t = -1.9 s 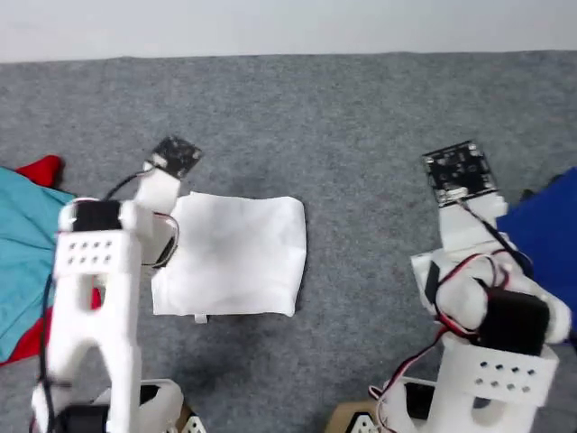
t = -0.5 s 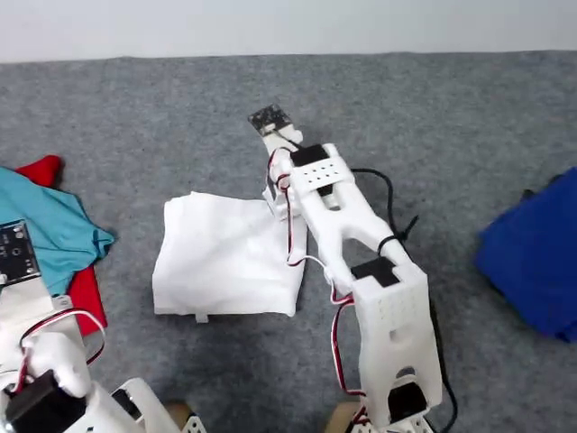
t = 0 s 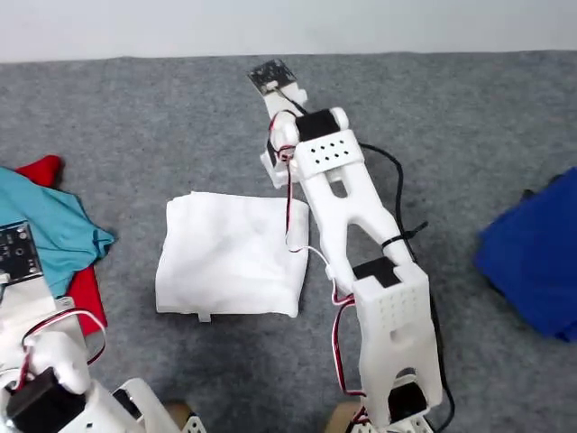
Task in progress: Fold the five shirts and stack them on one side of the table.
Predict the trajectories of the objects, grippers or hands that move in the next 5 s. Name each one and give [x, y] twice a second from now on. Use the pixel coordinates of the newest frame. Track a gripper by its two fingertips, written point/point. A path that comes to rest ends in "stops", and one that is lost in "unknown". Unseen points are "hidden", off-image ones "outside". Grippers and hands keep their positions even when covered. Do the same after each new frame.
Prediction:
folded white shirt: [233, 254] [233, 254] [233, 254] [233, 254] [233, 254] [263, 239] [294, 223] [325, 207] [337, 185] [343, 178] [343, 178]
right gripper: [288, 185]/[304, 176] [312, 193]/[326, 191] [307, 235]/[332, 235] [267, 240]/[296, 235] [271, 246]/[284, 244] [304, 226]/[314, 224] [336, 207]/[345, 203] [368, 187]/[375, 182] [374, 164]/[378, 150] [384, 157]/[398, 115] [396, 156]/[426, 134]

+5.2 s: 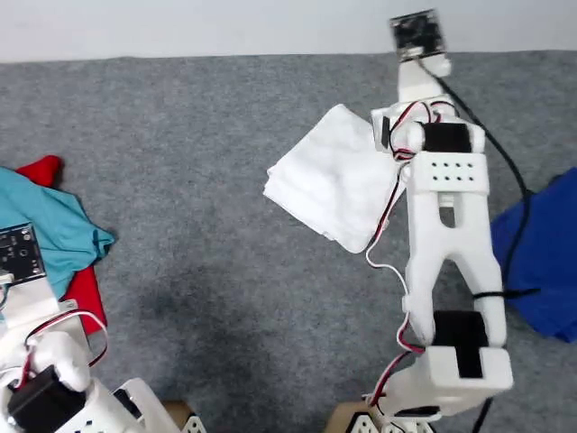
folded white shirt: [343, 178] [343, 178] [343, 178] [343, 178] [343, 178] [352, 177] [372, 175] [392, 173] [426, 179] [482, 198] [537, 216]
right gripper: [398, 158]/[435, 150] [389, 170]/[427, 176] [371, 180]/[405, 194] [360, 185]/[390, 197] [360, 188]/[380, 195] [373, 184]/[383, 188] [393, 174]/[403, 177] [413, 163]/[423, 167] [450, 167]/[458, 171] [511, 191]/[518, 196] [572, 215]/[575, 221]

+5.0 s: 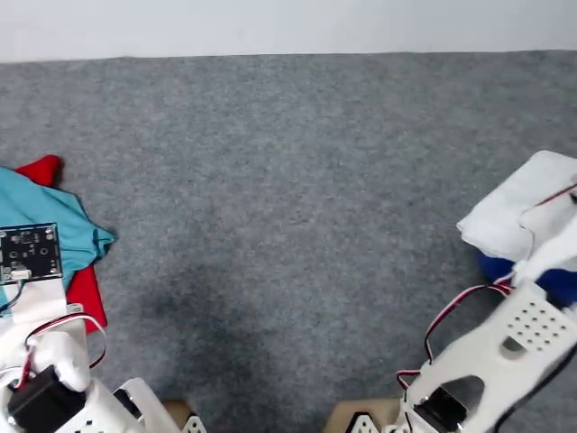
folded white shirt: [537, 216] [558, 237] [562, 251] [564, 257] stops
teal shirt: [16, 253] [16, 253] [16, 253] [16, 253] [16, 253] [16, 253] [16, 253] [16, 253] [16, 253] [16, 253] [26, 242]
left gripper: [41, 346]/[57, 345] [50, 343]/[67, 343] [50, 343]/[67, 343] [50, 343]/[67, 343] [50, 343]/[67, 343] [52, 345]/[68, 345] [52, 345]/[68, 345] [32, 269]/[65, 275] [48, 235]/[86, 250] [78, 235]/[105, 245] [106, 178]/[115, 181]
right gripper: [572, 215]/[575, 221] outside outside outside outside outside outside [546, 325]/[568, 335] [505, 347]/[530, 352] stops

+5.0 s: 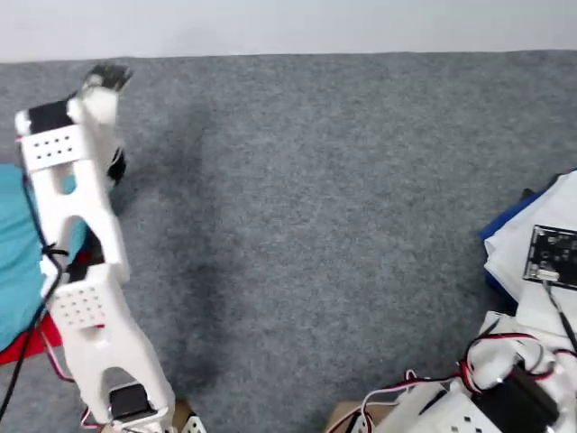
teal shirt: [26, 242] [116, 216] [212, 226] [256, 242] [264, 245] stops
left gripper: [106, 178]/[115, 181] [240, 162]/[247, 167] [347, 183]/[357, 191] [348, 160]/[377, 179] [191, 126]/[241, 133] [30, 217]/[54, 205] outside outside outside outside outside
right gripper: [502, 349]/[527, 354] [517, 354]/[539, 364] [521, 357]/[543, 367] [522, 355]/[544, 363] [508, 350]/[533, 355] [435, 322]/[462, 317] [324, 310]/[345, 294] [237, 327]/[248, 304] [184, 339]/[188, 312] [166, 337]/[167, 311] [163, 343]/[161, 318]

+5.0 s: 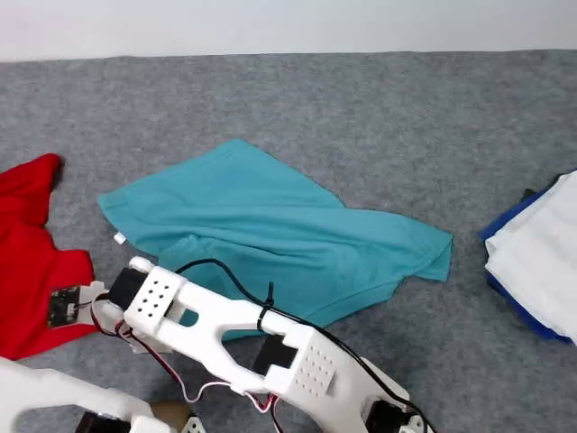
teal shirt: [264, 245] [264, 245] [265, 246] [266, 243] [271, 235] [277, 233] [284, 233] [286, 235] stops
left gripper: outside outside outside outside outside outside [0, 307]/[20, 302] [60, 272]/[93, 277] [99, 256]/[131, 272] [150, 270]/[177, 287] [174, 283]/[198, 298]
right gripper: [163, 343]/[161, 318] [163, 341]/[161, 329] [163, 339]/[162, 330] [162, 307]/[162, 298] [185, 260]/[187, 253] [235, 259]/[239, 252] [286, 274]/[290, 267] [318, 288]/[322, 281] [324, 290]/[328, 283] [325, 293]/[329, 286] [325, 299]/[329, 291]

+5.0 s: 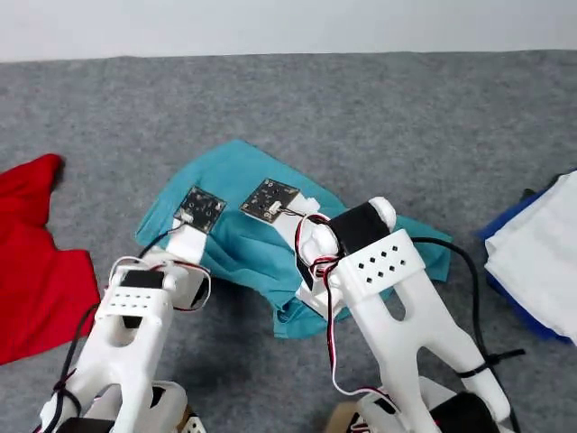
teal shirt: [288, 239] [288, 238] [296, 234] [302, 234] [304, 234] [304, 234] [304, 234] [306, 233] [309, 233] stops
left gripper: [174, 283]/[198, 298] [175, 287]/[196, 300] [175, 287]/[196, 300] [175, 287]/[196, 300] [175, 287]/[196, 300] [175, 287]/[196, 300] [175, 287]/[196, 300] [175, 287]/[196, 300] [175, 287]/[196, 300] [178, 281]/[199, 297] [187, 267]/[206, 290]
right gripper: [325, 299]/[329, 291] [325, 293]/[329, 286] [364, 273]/[370, 267] [390, 266]/[396, 261] [397, 265]/[402, 260] [398, 265]/[403, 260] [398, 265]/[403, 260] [405, 260]/[411, 255] [419, 251]/[425, 246] [427, 245]/[433, 241] [427, 245]/[434, 240]

